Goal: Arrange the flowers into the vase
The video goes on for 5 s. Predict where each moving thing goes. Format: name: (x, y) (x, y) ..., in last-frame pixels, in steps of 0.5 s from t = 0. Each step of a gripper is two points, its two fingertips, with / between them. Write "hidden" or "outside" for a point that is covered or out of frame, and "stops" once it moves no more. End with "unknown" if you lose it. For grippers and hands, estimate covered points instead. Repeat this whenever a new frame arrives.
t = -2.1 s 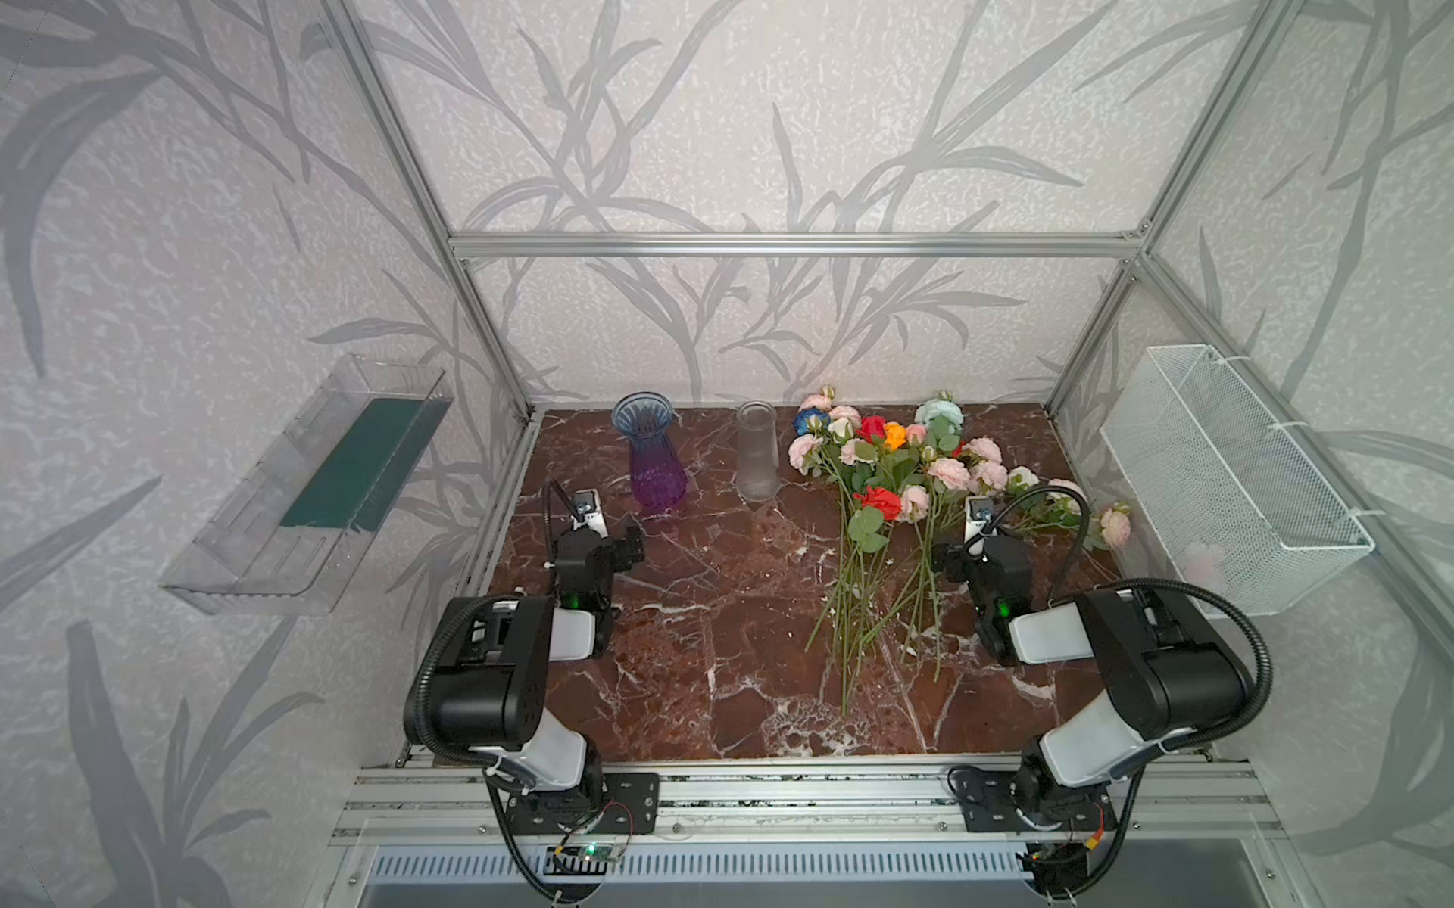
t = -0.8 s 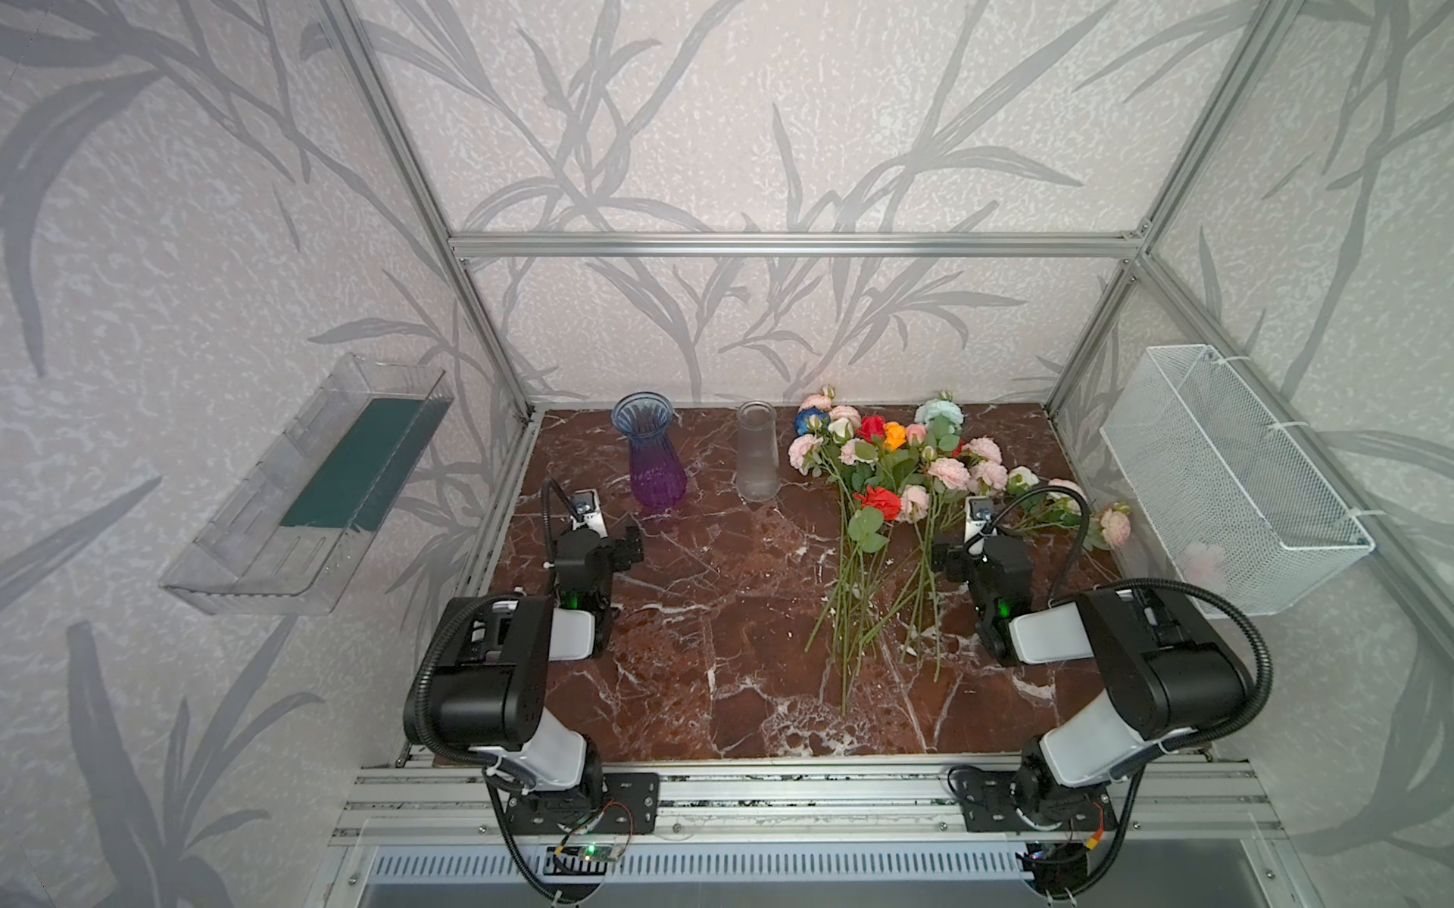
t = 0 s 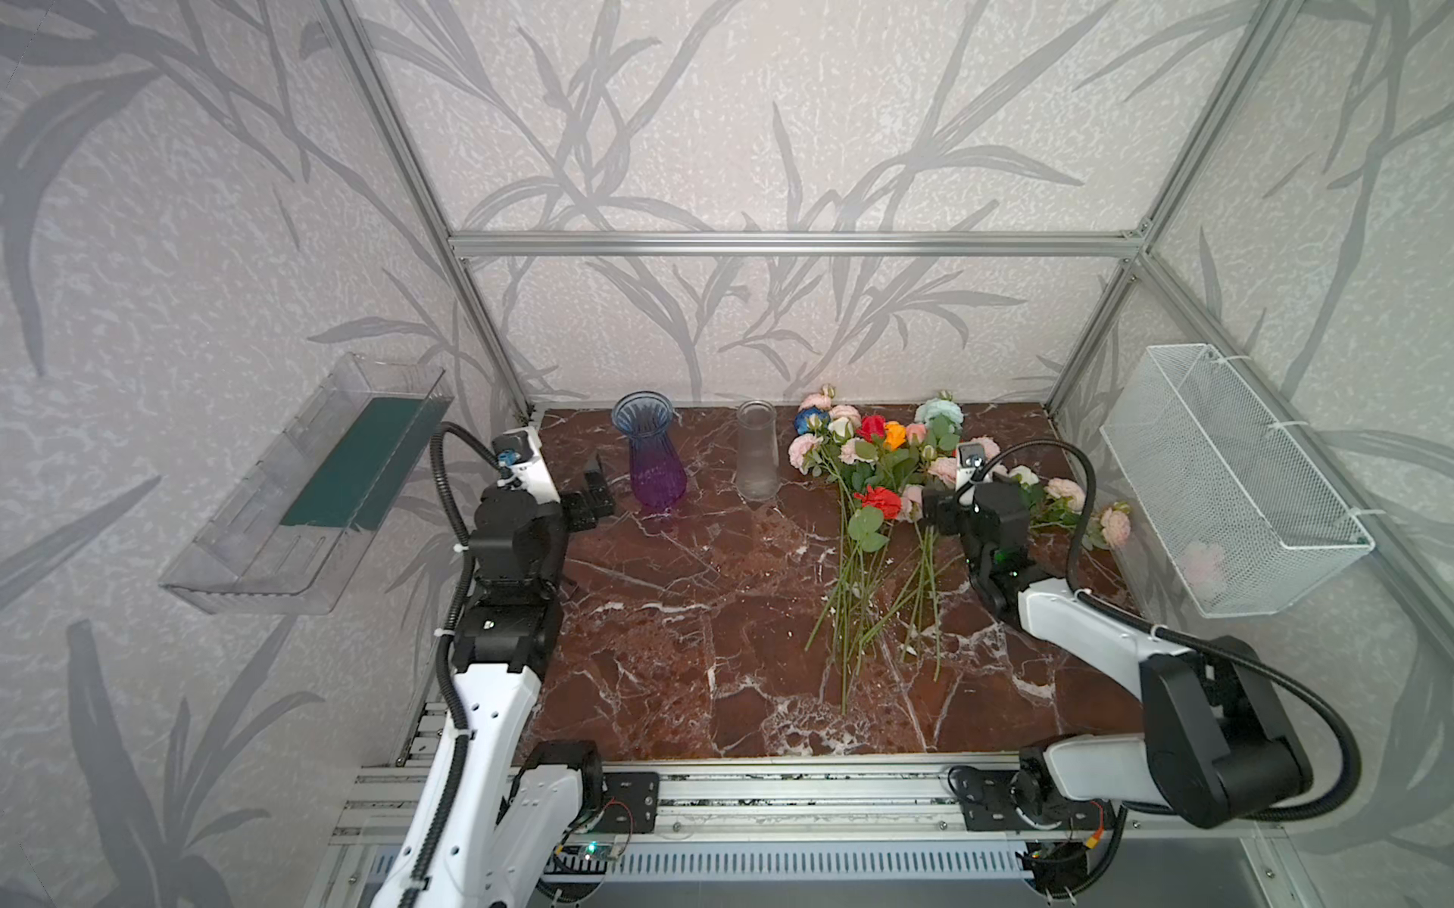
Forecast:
purple and blue glass vase: (652, 454) (652, 454) (652, 454) (652, 454) (652, 454) (667, 473) (692, 506) (716, 538) (760, 566) stops
robot's left gripper: (527, 467)/(594, 456) (504, 459)/(563, 421) (572, 425)/(604, 407) (597, 419)/(624, 404) (613, 423)/(629, 414) (624, 423)/(628, 421) (628, 449)/(631, 448) (682, 510)/(685, 508) (738, 533)/(741, 532) (734, 523)/(755, 519) (721, 504)/(743, 500)
robot's right gripper: (932, 482)/(990, 477) (945, 446)/(977, 451) (928, 481)/(961, 487) (929, 492)/(964, 498) (931, 496)/(966, 501) (932, 497)/(967, 502) (936, 494)/(971, 499) (940, 501)/(964, 506) (944, 536)/(968, 545) (927, 535)/(936, 537) (927, 542)/(932, 543)

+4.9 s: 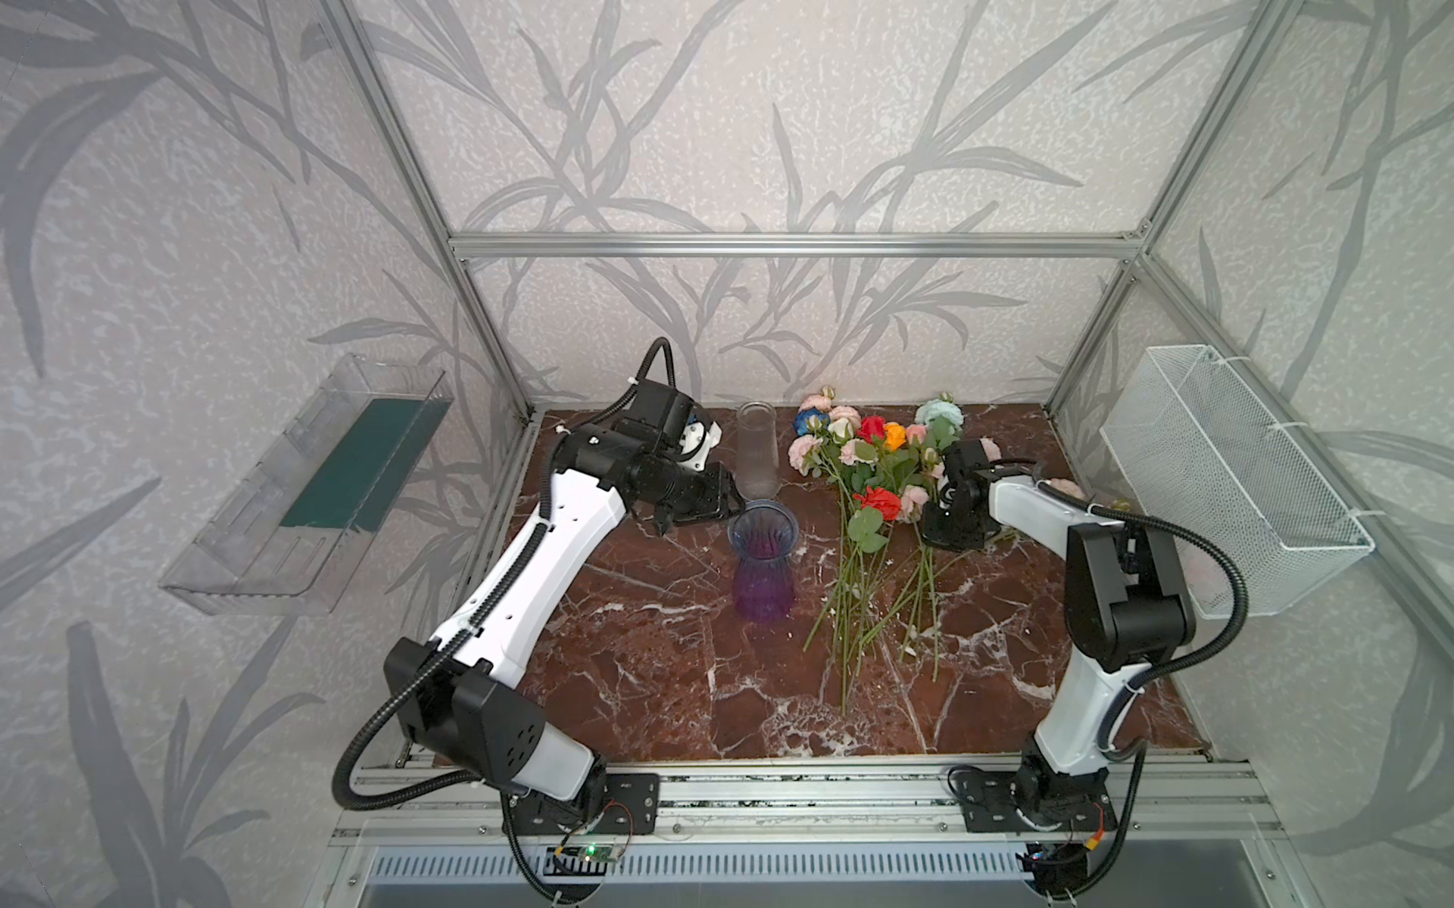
pink two-bloom flower stem: (931, 513) (934, 513) (939, 495) (908, 518) (895, 526) stops
robot's left gripper: (724, 510)/(745, 506) (709, 492)/(731, 489) (708, 473)/(729, 470) (713, 484)/(734, 480) (711, 488)/(734, 484) (712, 496)/(734, 491) (712, 496)/(734, 490) (713, 498)/(734, 492) stops
robot's right gripper: (928, 542)/(933, 543) (934, 533)/(935, 533) (955, 507)/(955, 507) (898, 526)/(910, 528) (934, 524)/(941, 527) (909, 534)/(913, 536) (907, 534)/(913, 538) (908, 530)/(916, 536) (900, 528)/(904, 532) (915, 551)/(928, 560) (867, 603)/(884, 617)

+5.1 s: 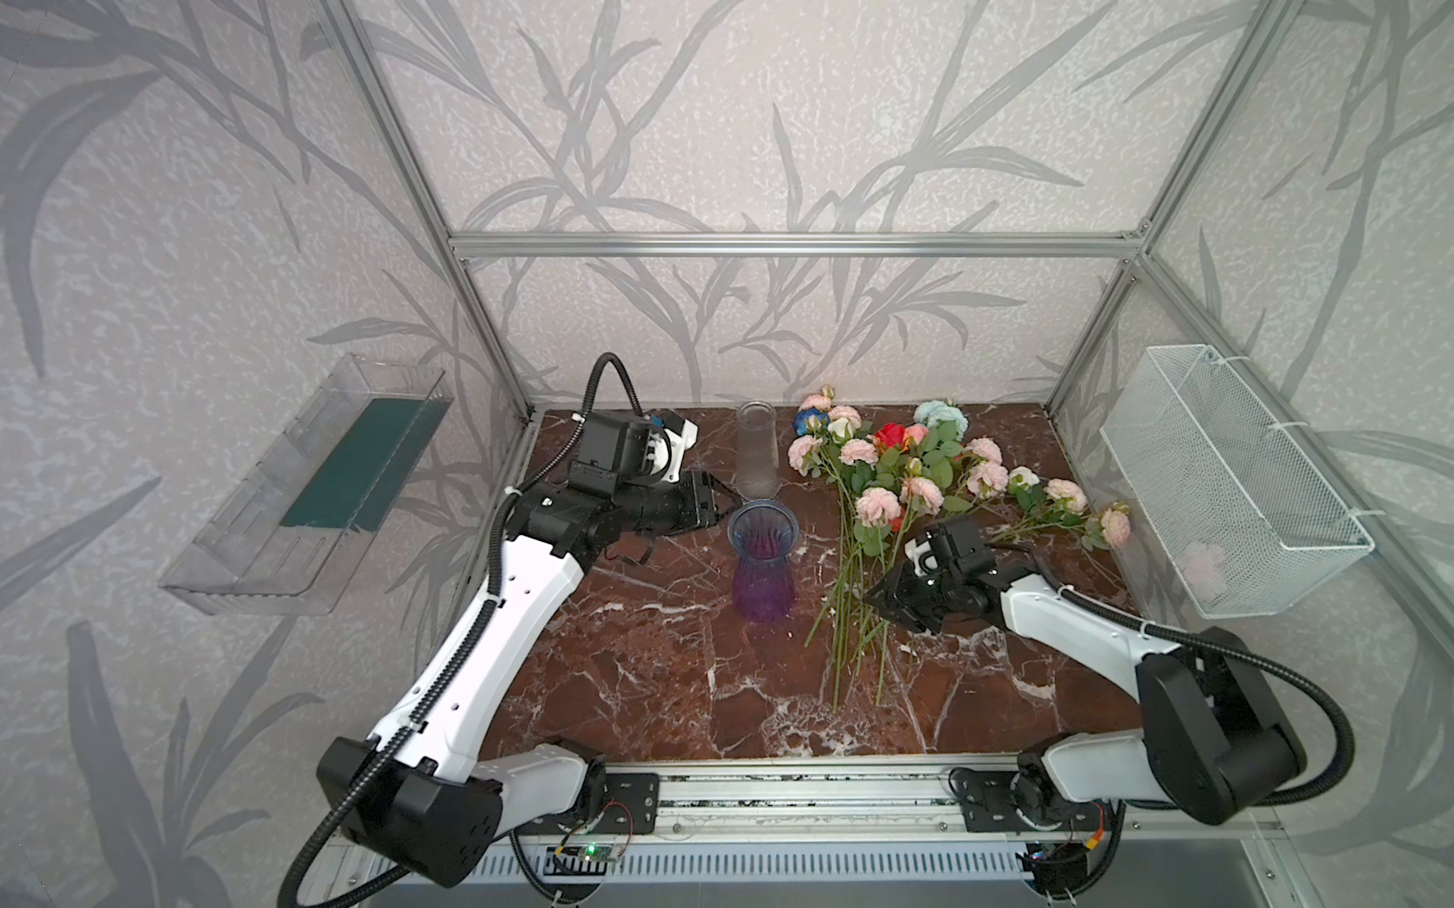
light blue flower stem: (934, 463) (925, 455) (903, 434) (882, 422) (866, 440) (868, 440) (866, 442) (866, 443) (868, 442) (873, 439) (911, 347)
pink two-bloom flower stem: (895, 524) (891, 522) (881, 517) (872, 519) (872, 549) stops
robot's right gripper: (863, 600)/(878, 612) (859, 582)/(860, 583) (866, 527)/(867, 527) (894, 606)/(918, 605) (898, 530)/(910, 529) (865, 485)/(881, 483) (866, 466)/(877, 465) (872, 479)/(884, 477) (877, 466)/(889, 465) (881, 472)/(882, 472) (907, 406)/(909, 406)

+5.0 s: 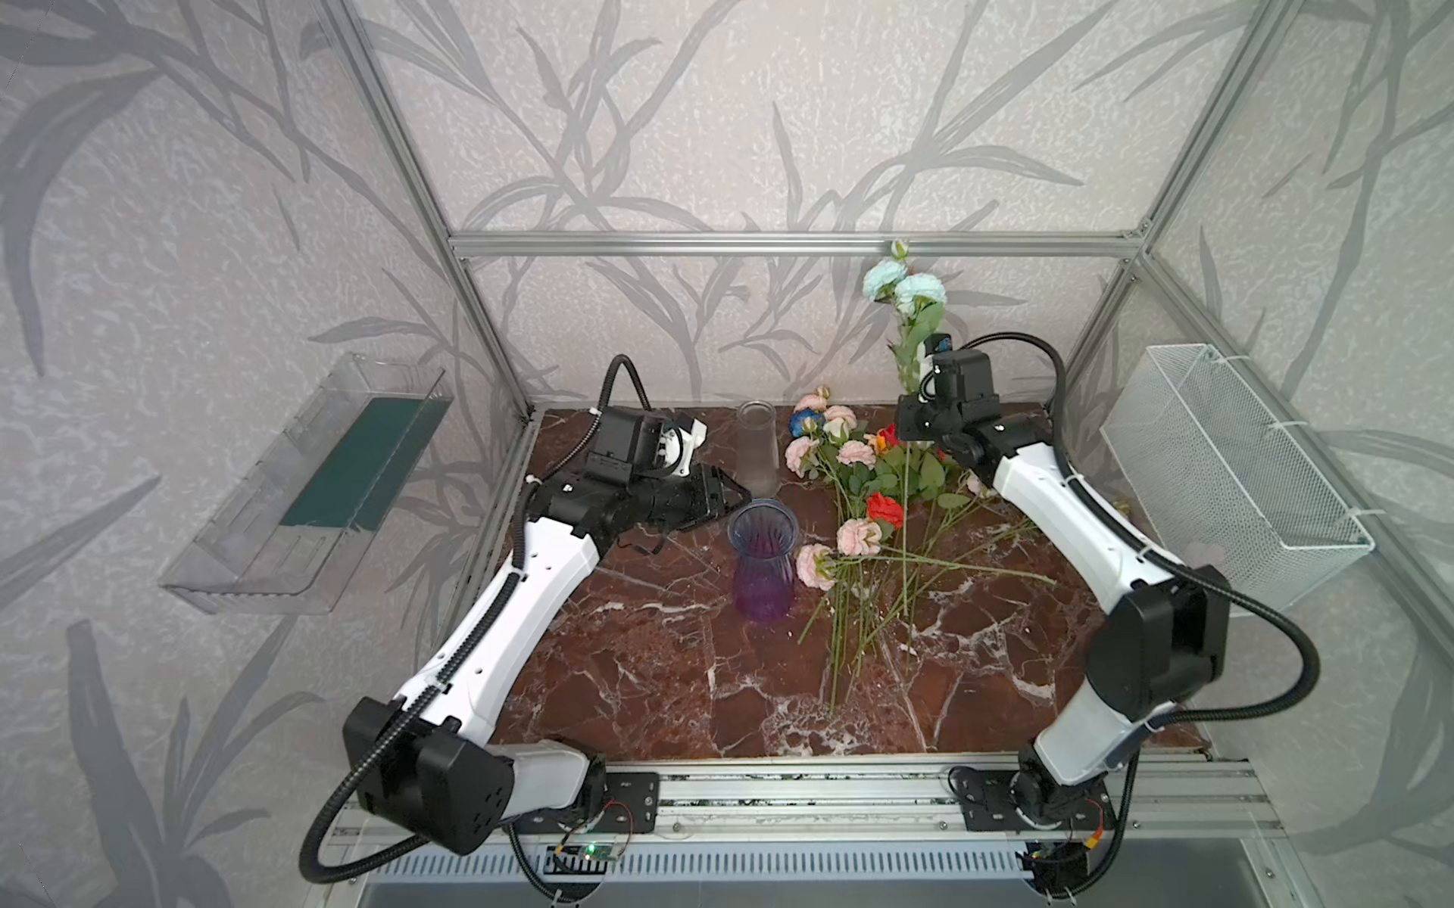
light blue flower stem: (911, 347) (959, 242) (1015, 150) (959, 146) (923, 149) (877, 153) (787, 136) (767, 201) (777, 298) (744, 348) (706, 360)
robot's left gripper: (732, 504)/(751, 496) (749, 463)/(766, 462) (785, 452)/(802, 458) (828, 414)/(853, 434) (861, 406)/(880, 425) (878, 407)/(879, 407) (782, 345)/(783, 346) (776, 428)/(777, 428) (772, 471)/(778, 475) (753, 480)/(767, 489) (705, 480)/(727, 491)
robot's right gripper: (907, 406)/(909, 406) (919, 348)/(921, 347) (971, 287)/(973, 287) (906, 305)/(908, 305) (885, 322)/(887, 322) (862, 337)/(881, 332) (935, 411)/(972, 404) (946, 449)/(982, 447) (934, 492)/(966, 492) (913, 528)/(939, 525) (914, 580)/(948, 573)

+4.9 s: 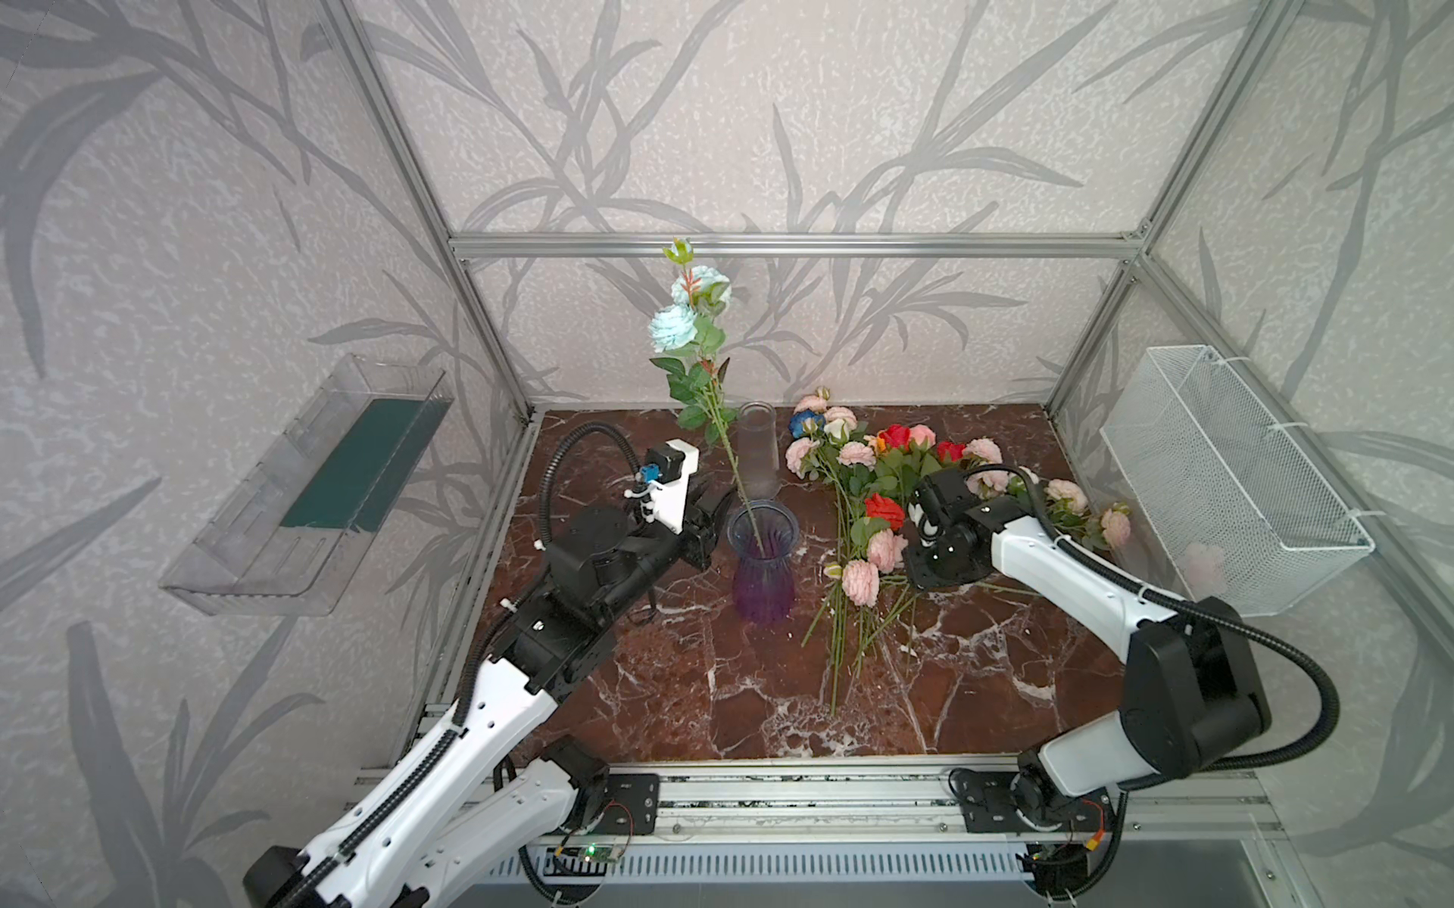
robot's left gripper: (716, 474)/(737, 486) (690, 504)/(713, 515) (696, 506)/(718, 517) (697, 507)/(719, 517) (702, 507)/(724, 517) (699, 507)/(721, 517) (700, 508)/(722, 517) (703, 514)/(724, 523) stops
robot's right gripper: (910, 577)/(942, 571) (933, 592)/(969, 583) (946, 574)/(968, 569) (935, 544)/(961, 545) (920, 540)/(950, 540) (912, 547)/(934, 538) (915, 551)/(932, 546) (925, 602)/(937, 601) (922, 591)/(957, 585) (934, 593)/(971, 575) (936, 572)/(948, 566)

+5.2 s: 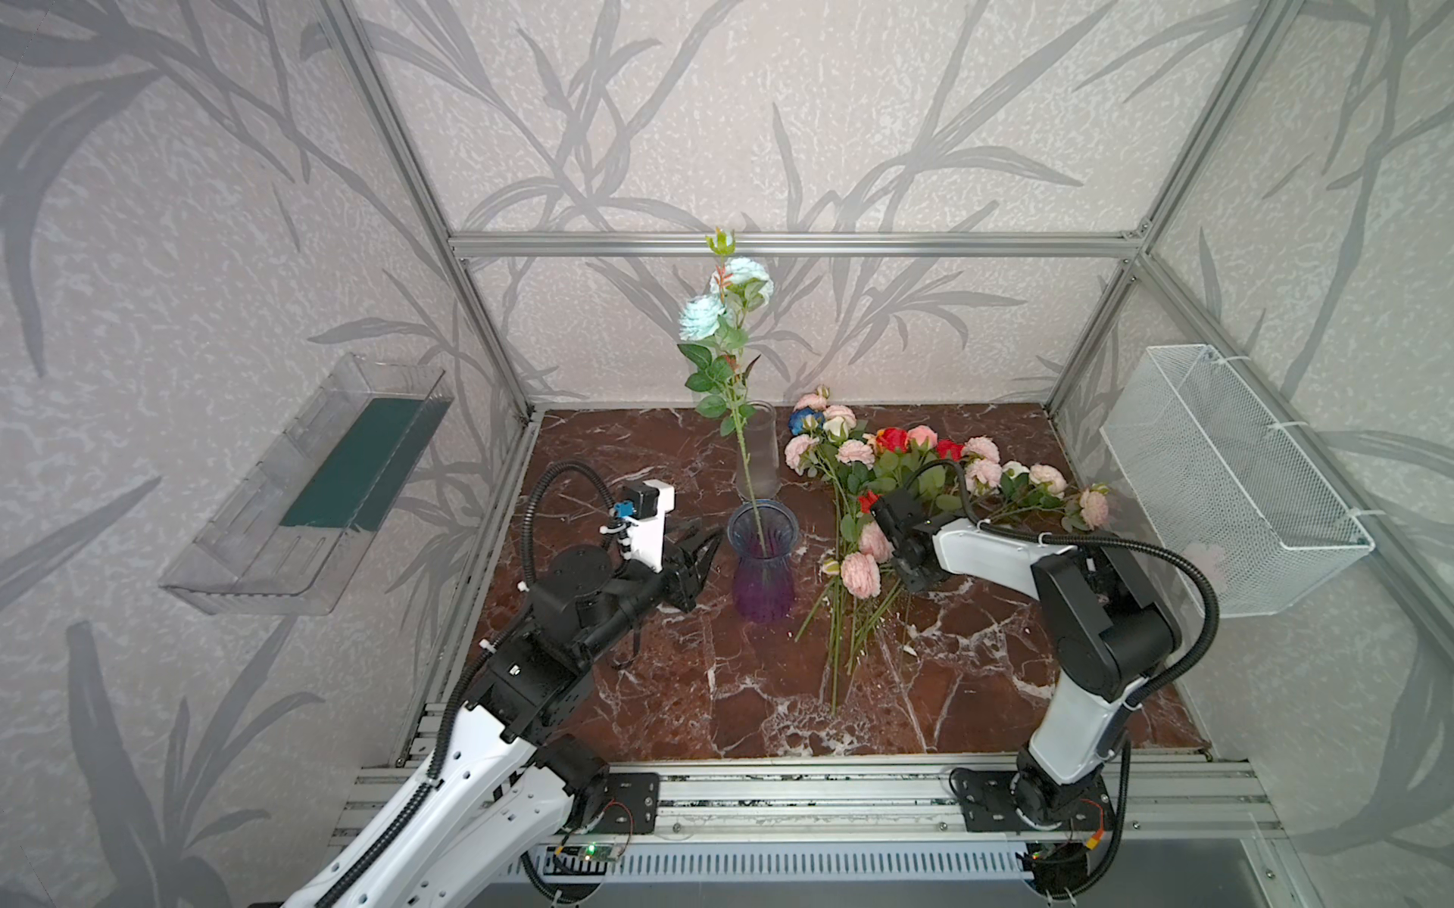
pale pink multi-bloom flower spray: (1031, 499) (1029, 498) (1027, 497) (1027, 497) (1021, 491) (1011, 481) (1009, 479) (1009, 479) (1019, 483) (1038, 494) (1056, 504)
robot's right gripper: (925, 569)/(940, 560) (920, 555)/(933, 542) (924, 531)/(924, 531) (928, 551)/(952, 536) (921, 555)/(944, 538) (921, 530)/(925, 526) (939, 500)/(962, 497) (953, 519)/(969, 542) (945, 503)/(952, 526) (945, 515)/(945, 516) (974, 507)/(974, 509)

